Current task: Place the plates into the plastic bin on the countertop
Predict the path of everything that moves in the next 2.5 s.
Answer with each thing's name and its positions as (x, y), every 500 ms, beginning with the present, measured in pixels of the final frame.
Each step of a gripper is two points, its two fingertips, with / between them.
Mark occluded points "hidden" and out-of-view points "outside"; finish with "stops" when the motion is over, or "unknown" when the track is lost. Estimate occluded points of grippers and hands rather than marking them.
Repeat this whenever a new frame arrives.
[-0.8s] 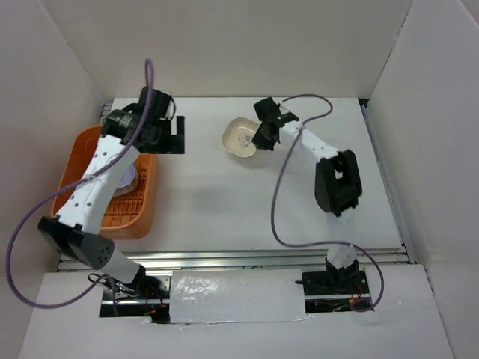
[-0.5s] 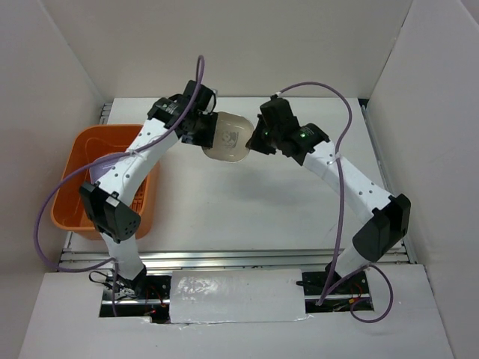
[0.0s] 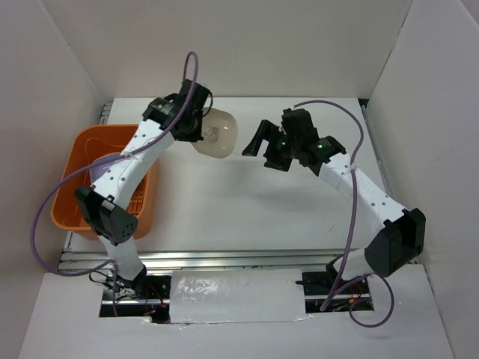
cream square plate: (214, 133) (104, 151) (107, 171) (111, 171) stops
robot's left gripper: (190, 138)/(190, 138) (81, 169)/(81, 169) (75, 174)/(101, 160) (117, 184)/(145, 174) (96, 207)/(126, 194) (75, 201)/(107, 187)
robot's right gripper: (244, 153)/(265, 163) (246, 169)/(265, 180) (240, 170)/(259, 180) (270, 126)/(296, 134) (344, 182)/(371, 189) (359, 194)/(389, 200)

